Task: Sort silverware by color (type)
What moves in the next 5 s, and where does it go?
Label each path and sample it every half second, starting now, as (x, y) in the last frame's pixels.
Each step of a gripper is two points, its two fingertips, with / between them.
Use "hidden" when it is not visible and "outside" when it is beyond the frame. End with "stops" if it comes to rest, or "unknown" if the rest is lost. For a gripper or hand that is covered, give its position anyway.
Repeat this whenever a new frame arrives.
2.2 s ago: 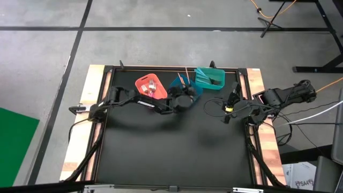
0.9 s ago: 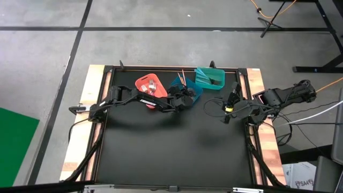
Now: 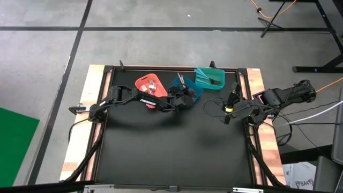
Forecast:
robot's left gripper: (187, 87)/(189, 87) (196, 88)/(196, 88) (211, 99)/(211, 99) (199, 104)/(199, 104) (149, 89)/(149, 89) (120, 87)/(120, 87) (124, 98)/(124, 98) (125, 100)/(125, 100) (133, 101)/(133, 101) (134, 99)/(134, 99) (136, 105)/(136, 105)
robot's right gripper: (214, 101)/(215, 99) (215, 102)/(215, 100) (219, 105)/(219, 103) (219, 113)/(220, 110) (230, 105)/(230, 103) (238, 93)/(238, 91) (230, 102)/(230, 100) (226, 105)/(226, 102) (221, 111)/(221, 109) (218, 106)/(218, 104) (212, 112)/(212, 110)

